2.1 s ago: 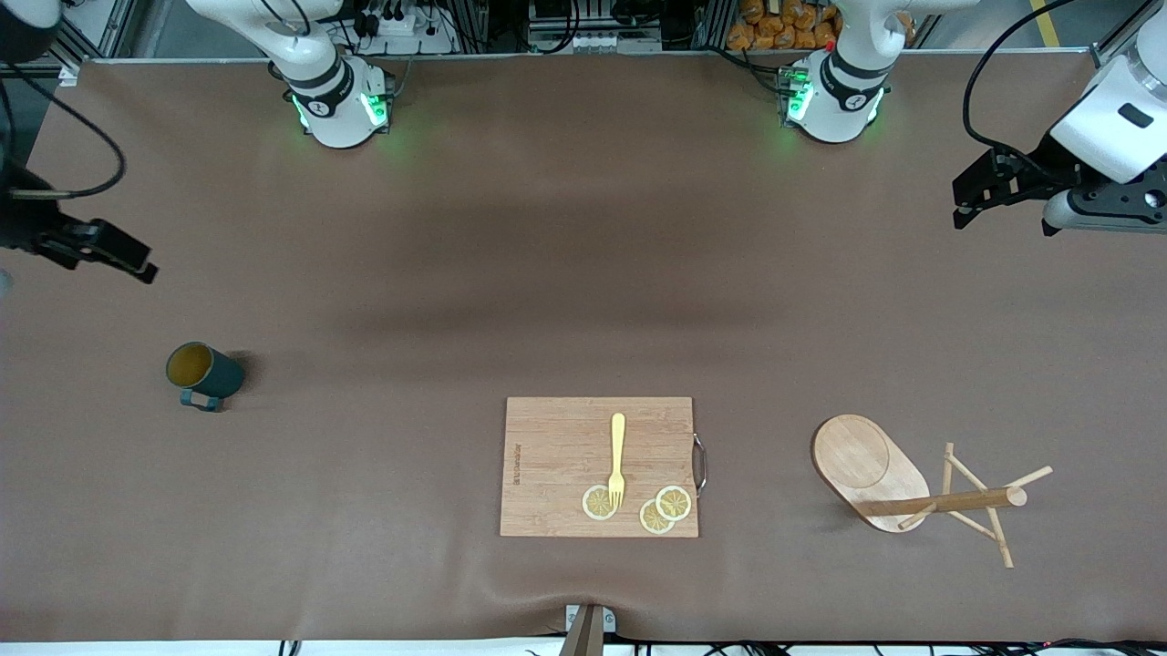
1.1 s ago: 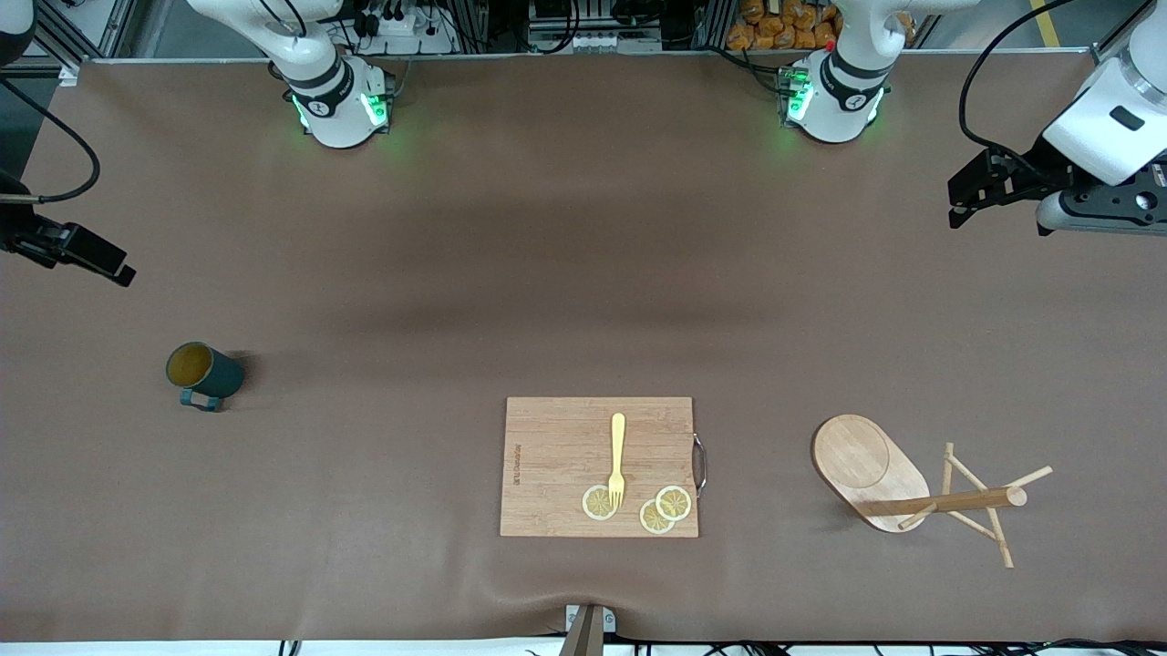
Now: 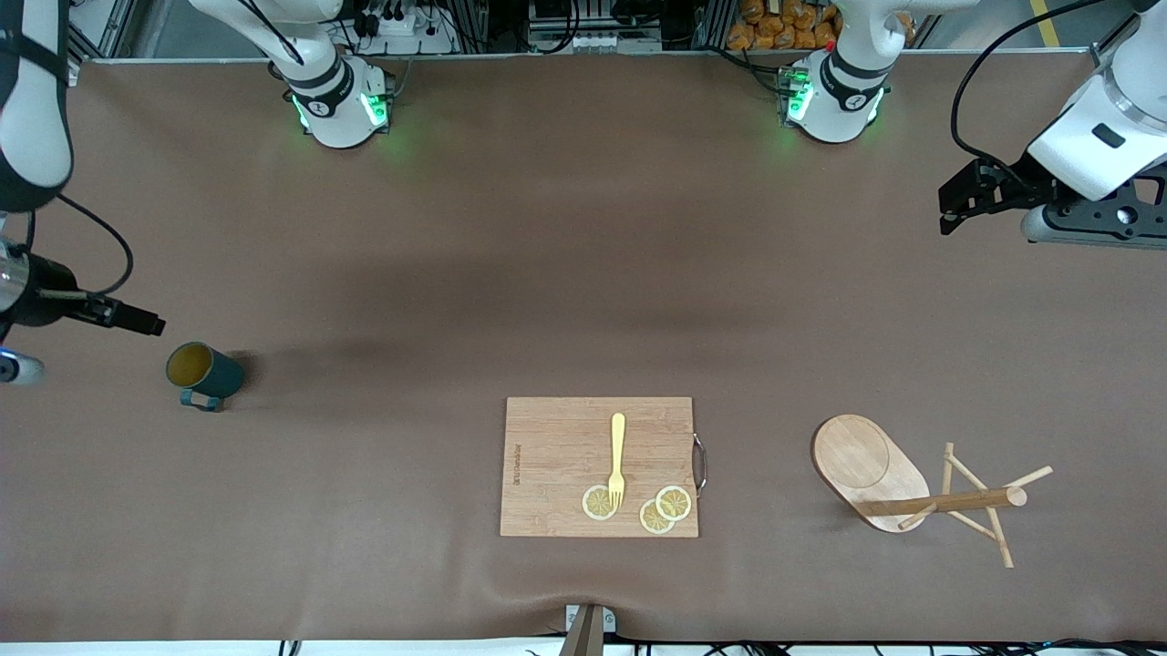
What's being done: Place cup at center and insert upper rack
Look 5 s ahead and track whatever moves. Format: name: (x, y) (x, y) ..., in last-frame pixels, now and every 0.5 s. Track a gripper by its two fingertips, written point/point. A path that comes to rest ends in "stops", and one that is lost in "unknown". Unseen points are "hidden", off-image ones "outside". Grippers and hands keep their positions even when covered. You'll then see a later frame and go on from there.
dark teal mug: (206, 374) (206, 374) (206, 374) (206, 374) (206, 374) (207, 373) (207, 368) (220, 351) (288, 324) (398, 302) (506, 281)
robot's left gripper: (945, 230)/(1024, 236) (944, 233)/(1023, 239) (943, 235)/(1021, 241) (944, 237)/(1022, 243) (942, 241)/(1019, 247) (935, 259)/(1011, 265) (915, 285)/(989, 292) stops
robot's right gripper: (97, 312)/(158, 328) (126, 345)/(182, 358) (149, 351)/(201, 363) (180, 358)/(229, 367) (195, 358)/(226, 363) (207, 363)/(219, 364) (213, 363)/(215, 363) (224, 347)/(226, 348) (295, 324)/(297, 325) (410, 299)/(411, 301) (514, 293)/(515, 295)

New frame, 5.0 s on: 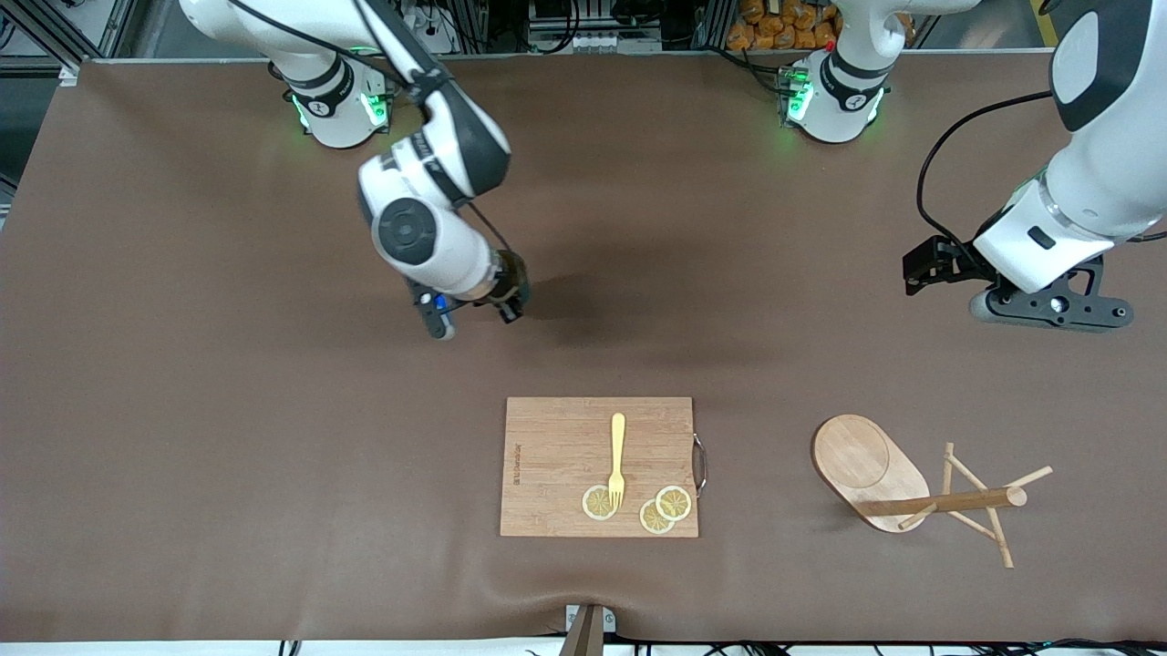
dark teal mug: (503, 281) (556, 286) (608, 291) (615, 289) stops
robot's left gripper: (910, 290)/(983, 297) (905, 314)/(977, 321) (868, 365)/(933, 372) (849, 371)/(912, 379) (827, 369)/(890, 377) (827, 371)/(890, 378) (828, 387)/(891, 392) (720, 380)/(783, 378) (606, 326)/(668, 323) (522, 269)/(577, 263) (520, 270)/(569, 260)
robot's right gripper: (510, 293)/(511, 295) (581, 301)/(582, 303) (613, 307)/(614, 309) (622, 300)/(623, 302) (624, 302)/(625, 304) (621, 296)/(626, 318) (561, 278)/(575, 329) (448, 266)/(481, 315) (293, 284)/(336, 321) (132, 287)/(194, 298) (79, 252)/(147, 260)

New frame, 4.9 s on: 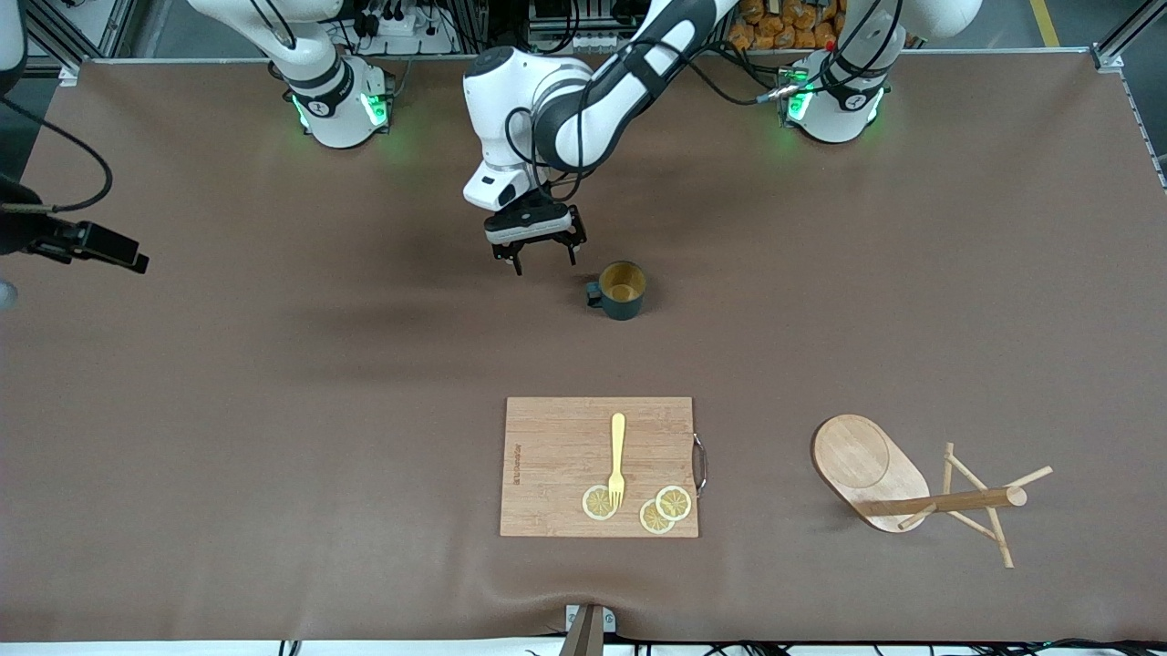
robot's left gripper: (520, 271)/(570, 261) (527, 276)/(573, 261) (536, 279)/(579, 263) (544, 287)/(587, 272) (547, 294)/(590, 277) (555, 302)/(597, 286) (550, 306)/(594, 293) (554, 311)/(598, 297) (561, 317)/(595, 306) (577, 316)/(579, 315) (561, 320)/(563, 319)
robot's right gripper: (73, 257)/(142, 266) (85, 233)/(153, 240) (52, 239)/(125, 247) (43, 240)/(116, 249) stops

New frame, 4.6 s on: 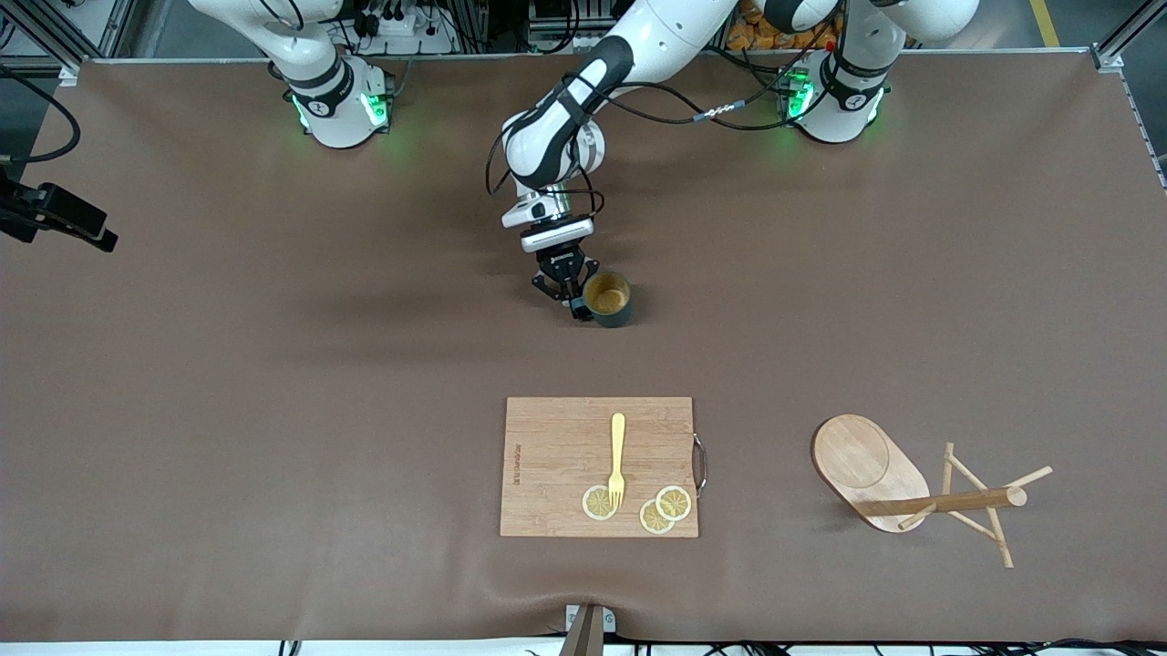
dark teal mug: (605, 299) (631, 312) (657, 325) (687, 336) (730, 346) (779, 361) (817, 375) (860, 390) (888, 399) (907, 418) (917, 429)
robot's left gripper: (576, 317)/(578, 316) (561, 322)/(563, 321) (595, 350)/(598, 348) (645, 375)/(647, 372) (689, 383)/(690, 380) (740, 393)/(741, 390) (798, 413)/(799, 409) (832, 422)/(833, 419) (863, 423)/(863, 421) (903, 449)/(902, 446) (936, 472)/(934, 469)

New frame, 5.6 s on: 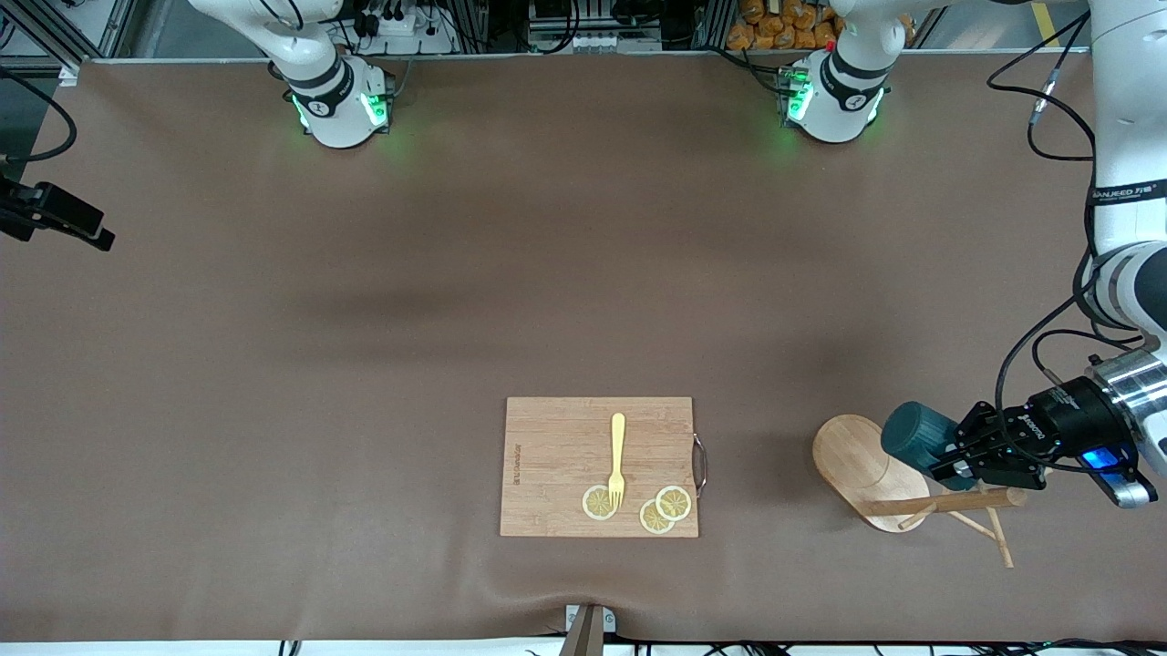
dark teal mug: (930, 443) (948, 448) (952, 453) (940, 471) stops
robot's left gripper: (934, 474)/(932, 471) (960, 477)/(959, 475) (962, 481)/(960, 478) (967, 489)/(958, 478) (999, 504)/(959, 459) (999, 489)/(968, 445) (989, 452)/(988, 415) (955, 399)/(987, 374) (937, 362)/(991, 347) (962, 337)/(1020, 325) (914, 284)/(980, 280)

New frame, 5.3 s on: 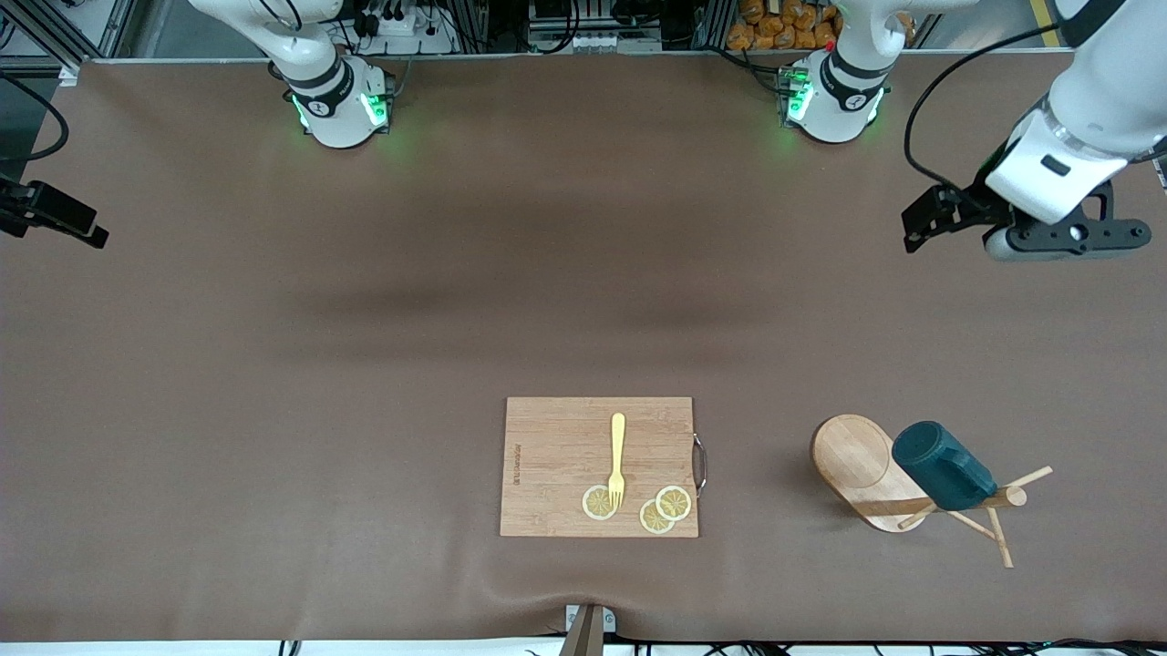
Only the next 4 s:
robot's left gripper: (909, 248)/(981, 246) (937, 209)/(1011, 215) (971, 172)/(1049, 182) (973, 184)/(1051, 191) (964, 196)/(1042, 200) (974, 194)/(1055, 197) stops

